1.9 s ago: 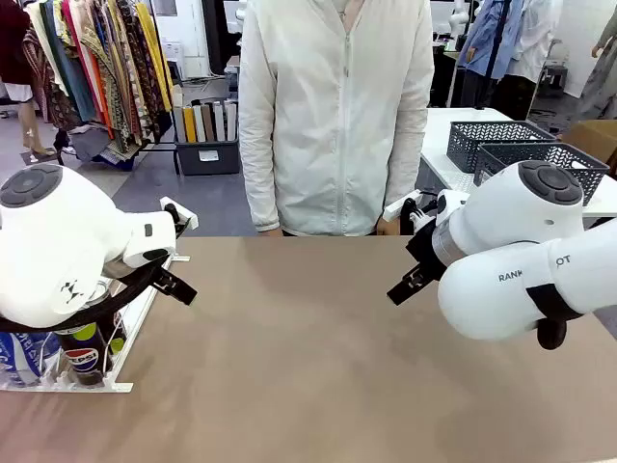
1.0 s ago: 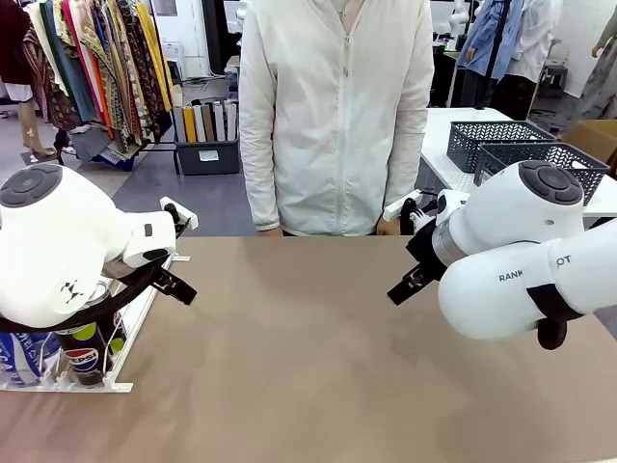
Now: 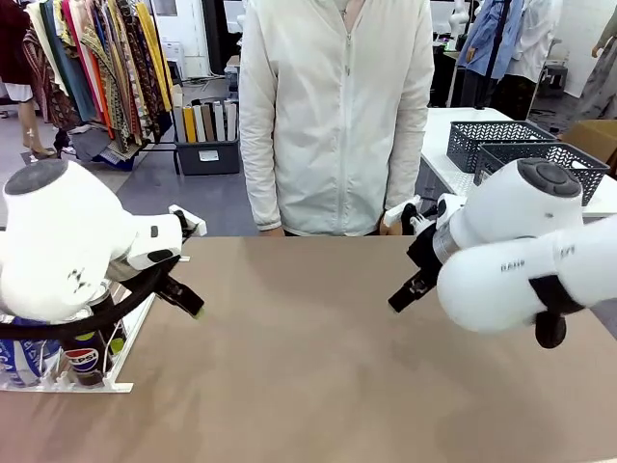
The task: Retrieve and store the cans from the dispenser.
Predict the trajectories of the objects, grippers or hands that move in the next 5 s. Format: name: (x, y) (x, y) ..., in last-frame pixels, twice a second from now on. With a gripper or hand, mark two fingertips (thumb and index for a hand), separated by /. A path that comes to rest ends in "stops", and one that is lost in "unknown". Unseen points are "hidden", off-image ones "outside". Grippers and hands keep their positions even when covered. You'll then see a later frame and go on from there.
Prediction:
dark gray plastic basket: (542, 175) (542, 175) (542, 175) (542, 175) (546, 178) (535, 230) (469, 280) (475, 295) stops
hand on the left: (284, 253)/(278, 264) (303, 254)/(298, 265) (322, 254)/(318, 266) (452, 193)/(454, 205) (513, 174)/(522, 182) (467, 191)/(475, 208) (398, 213)/(394, 236) (376, 214)/(380, 237) (258, 257)/(251, 268) stops
hand on the right: (380, 241)/(386, 254) (391, 224)/(399, 234) (403, 207)/(413, 213) (457, 163)/(466, 155) (482, 151)/(492, 148) (500, 178)/(512, 175) (470, 219)/(481, 214) (453, 213)/(474, 219) (373, 239)/(379, 251) (363, 242)/(369, 254) (371, 245)/(377, 257)
robot's left gripper: (199, 313)/(168, 293) (174, 242)/(154, 252) outside outside outside outside outside outside (7, 291)/outside (29, 320)/outside (33, 332)/outside
robot's right gripper: (424, 287)/(393, 309) (476, 293)/(462, 283) outside outside outside stops

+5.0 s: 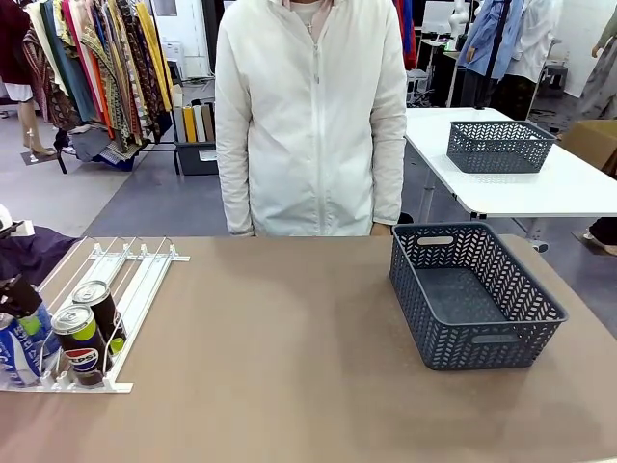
blue Pocari Sweat can: (16, 347) (15, 347) (9, 340) (5, 334) hidden hidden hidden (151, 219) (234, 277) (299, 323) (298, 325)
blue Pocari Sweat can: (31, 321) (31, 321) (31, 322) (26, 331) (15, 347) stops
hand on the left: (255, 257)/(248, 268) (270, 255)/(263, 267) (294, 251)/(288, 263) (306, 248)/(300, 259) (299, 246)/(292, 258) stops
hand on the right: (371, 245)/(377, 257) (377, 239)/(383, 251) (388, 239)/(394, 251) (397, 240)/(402, 252) stops
robot's left gripper: (33, 332)/outside (29, 337)/outside (25, 335)/outside outside outside outside outside (220, 224)/(195, 214) (315, 323)/(294, 307) (313, 325)/(293, 308) (318, 324)/(291, 303)

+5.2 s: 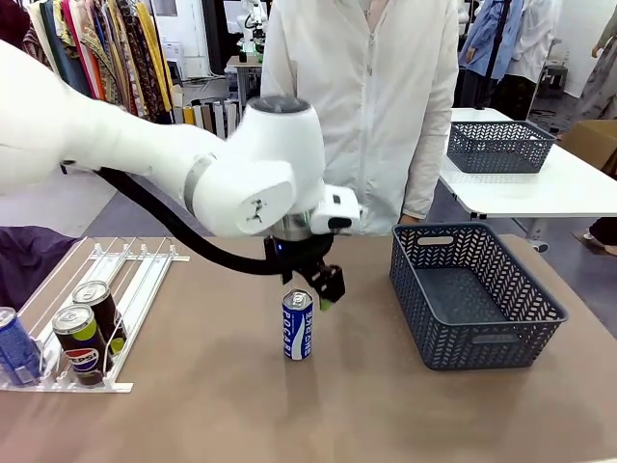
blue Pocari Sweat can: (297, 325) (297, 325) (297, 325) (336, 311) (401, 289) (466, 266) stops
hand on the left: (301, 246)/(294, 258) (308, 268)/(300, 281) (316, 289)/(307, 305) (360, 286)/(351, 303) (429, 267)/(420, 284) (497, 248)/(489, 265) (374, 201)/(367, 207) (317, 242)/(310, 253) (321, 248)/(314, 258) (316, 241)/(309, 251) (302, 239)/(295, 250)
hand on the right: (397, 238)/(403, 250) (398, 236)/(403, 248) (398, 234)/(404, 246) (401, 233)/(407, 244) (407, 231)/(413, 243) (413, 230)/(418, 241) (424, 238)/(430, 250) (430, 241)/(436, 253) (432, 243)/(438, 255) (425, 241)/(431, 253) (417, 241)/(423, 253)
robot's left gripper: (324, 311)/(291, 286) (246, 224)/(209, 205) outside outside outside outside outside outside outside (23, 316)/outside (32, 337)/outside

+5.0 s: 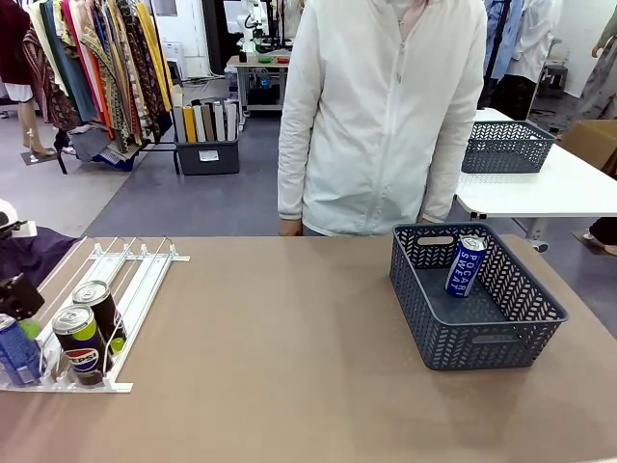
blue Pocari Sweat can: (15, 347) (15, 347) (15, 347) (15, 347) (15, 347) (4, 328) hidden hidden (72, 225) (251, 281) (296, 315)
hand on the left: (302, 239)/(295, 250) (290, 243)/(283, 253) (289, 249)/(282, 261) (290, 251)/(283, 262) (291, 251)/(284, 262) (292, 251)/(285, 262) (292, 251)/(285, 262) (291, 250)/(284, 261) (291, 250)/(284, 261) (289, 249)/(282, 261) (285, 248)/(278, 260)
hand on the right: (417, 241)/(423, 253) (400, 226)/(407, 239) (382, 239)/(389, 251) (389, 240)/(394, 252) (389, 240)/(395, 252) (390, 240)/(396, 252) (390, 240)/(396, 252) (390, 239)/(396, 251) (388, 238)/(394, 250) stops
robot's left gripper: (32, 337)/outside (33, 340)/outside (31, 339)/outside (24, 339)/outside (23, 339)/outside outside outside outside (121, 207)/(90, 204) (290, 276)/(266, 262) (309, 324)/(288, 308)

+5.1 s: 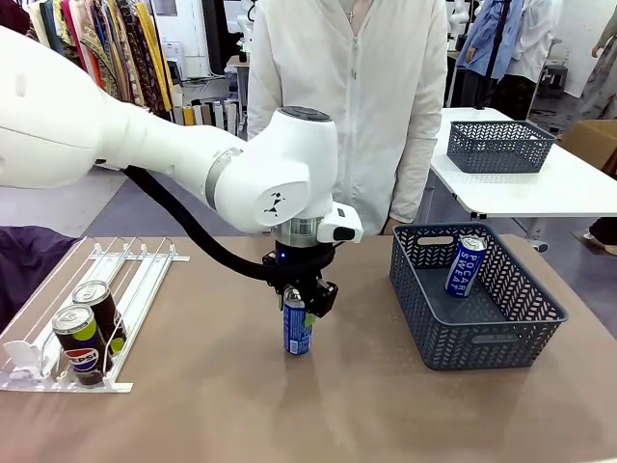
blue Pocari Sweat can: (298, 321) (297, 321) (297, 323) (298, 325) (305, 318) (358, 253) (408, 250) (429, 267) stops
hand on the left: (284, 248)/(278, 259) (280, 247)/(274, 259) (275, 244)/(268, 256) (290, 243)/(282, 255) (321, 259)/(309, 275) (363, 222)/(351, 243) (418, 221)/(407, 242) (405, 233)/(394, 245) (332, 224)/(324, 230) (318, 242)/(311, 252) (365, 224)/(357, 231)
hand on the right: (383, 239)/(389, 251) (379, 239)/(385, 251) (377, 240)/(383, 252) (377, 240)/(383, 252) (382, 236)/(387, 247) (389, 233)/(395, 245) (402, 235)/(408, 247) (415, 237)/(421, 248) (423, 239)/(429, 251) (428, 240)/(434, 251) (443, 220)/(451, 231)
robot's left gripper: (309, 324)/(288, 308) (309, 321)/(287, 307) (318, 313)/(283, 291) (252, 243)/(215, 235) outside outside outside outside outside (83, 288)/(31, 292) (84, 284)/(34, 289)

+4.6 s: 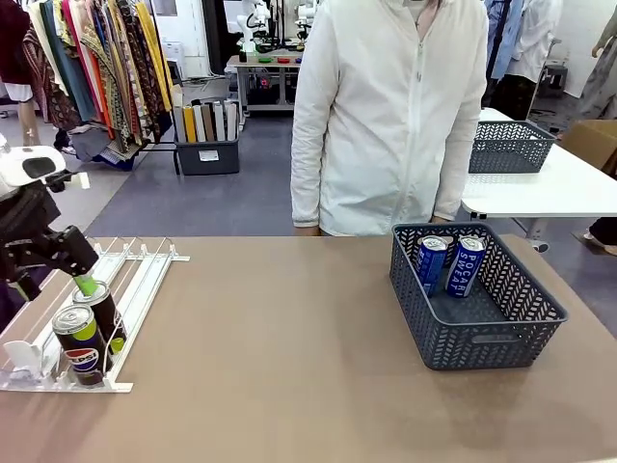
dark gray plastic basket: (475, 295) (475, 295) (475, 295) (517, 252) (545, 204) (543, 177) stops
blue Pocari Sweat can: (466, 266) (466, 266) (466, 266) (501, 229) (526, 193) (528, 175) (531, 170) stops
blue Pocari Sweat can: (429, 267) (429, 267) (429, 267) (479, 237) (514, 197) (513, 168) stops
black Pepsi can: (82, 345) (82, 345) (82, 345) (82, 345) (82, 345) (83, 345) (78, 337) (37, 294) (9, 272) (5, 271) (116, 228)
black Pepsi can: (100, 317) (100, 317) (100, 317) (100, 317) (100, 317) (100, 317) (100, 317) (90, 334) (82, 347) stops
hand on the left: (319, 245)/(312, 256) (376, 219)/(369, 225) (400, 230)/(394, 255) (454, 213)/(460, 236) (504, 188)/(516, 202) (526, 168)/(534, 182) (464, 201)/(462, 216) (335, 231)/(329, 240) (297, 239)/(291, 249) (325, 248)/(318, 258) (411, 237)/(405, 249)
hand on the right: (430, 239)/(436, 251) (447, 215)/(455, 226) (470, 228)/(484, 229) (488, 202)/(501, 197) (490, 168)/(501, 164) (480, 151)/(491, 149) (451, 190)/(459, 192) (421, 229)/(427, 238) (420, 239)/(427, 251) (425, 239)/(431, 251) (420, 225)/(427, 231)
robot's left gripper: (88, 292)/(37, 295) (85, 285)/(34, 289) (89, 313)/(34, 315) (107, 330)/(53, 332) (110, 332)/(56, 334) (104, 335)/(65, 337) (101, 334)/(65, 336) (47, 275)/(2, 278) outside (2, 251)/outside (117, 220)/(77, 220)

